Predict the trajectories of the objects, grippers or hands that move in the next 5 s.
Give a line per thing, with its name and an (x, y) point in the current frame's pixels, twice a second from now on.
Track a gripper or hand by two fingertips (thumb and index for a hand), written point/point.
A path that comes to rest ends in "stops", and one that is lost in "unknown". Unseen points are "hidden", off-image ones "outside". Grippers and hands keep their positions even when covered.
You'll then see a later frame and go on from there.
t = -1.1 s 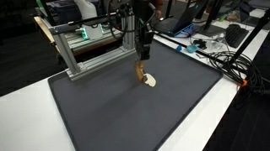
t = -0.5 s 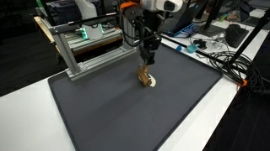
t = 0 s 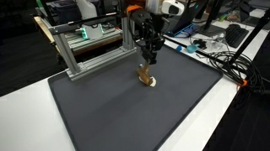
wooden dough roller: (145, 74) (149, 72) (150, 71) (150, 71) (151, 71) (151, 72) (148, 73) (144, 72) (135, 65) (125, 58) (120, 49)
gripper: (151, 56)/(147, 52) (156, 55)/(151, 50) (157, 54)/(153, 50) (162, 52)/(157, 49) (160, 52)/(155, 48) (156, 54)/(152, 50) (156, 54)/(152, 51) (153, 55)/(149, 52) (147, 59)/(144, 55) (123, 51)/(126, 46) (111, 9)/(117, 5)

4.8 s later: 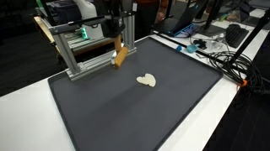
wooden dough roller: (120, 54) (120, 43) (115, 29) (115, 21) (115, 21) (116, 23) (117, 25) (116, 26) (115, 29) (115, 32) (118, 33)
human hand: (159, 19)/(161, 21) (162, 17)/(164, 19) (166, 16)/(169, 18) (168, 15)/(170, 17) (155, 11)/(157, 13) (152, 11)/(154, 13) (153, 13)/(155, 15) (155, 14)/(157, 16) (156, 14)/(158, 16) (157, 14)/(159, 16) (159, 14)/(161, 17)
gripper: (110, 27)/(116, 22) (109, 0)/outside outside outside outside outside (111, 1)/outside (110, 2)/(117, 1) (111, 8)/(119, 6) (109, 11)/(118, 9) (105, 4)/(120, 2)

